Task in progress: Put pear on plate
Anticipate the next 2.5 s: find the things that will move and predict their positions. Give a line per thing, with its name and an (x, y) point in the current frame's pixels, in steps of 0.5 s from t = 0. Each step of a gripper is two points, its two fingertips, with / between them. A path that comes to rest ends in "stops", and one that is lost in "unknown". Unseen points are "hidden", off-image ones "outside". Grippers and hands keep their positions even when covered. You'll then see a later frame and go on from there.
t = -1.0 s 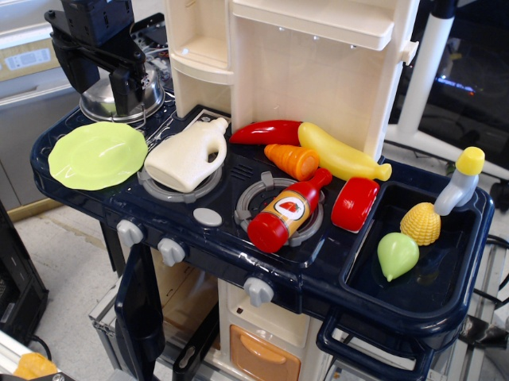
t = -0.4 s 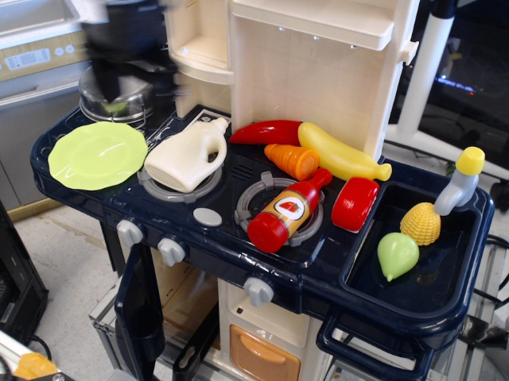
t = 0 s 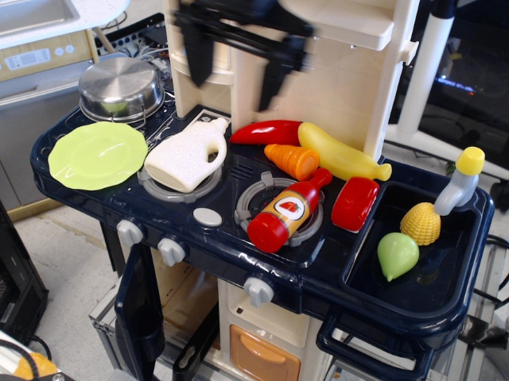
green toy pear: (398, 255) (398, 255) (398, 255) (398, 255) (400, 255) (411, 251)
black robot gripper: (198, 86)/(262, 110) (330, 168)/(408, 190) (394, 235)/(467, 259) (396, 246)/(462, 269) (378, 260)/(442, 281) (379, 258)/(428, 280)

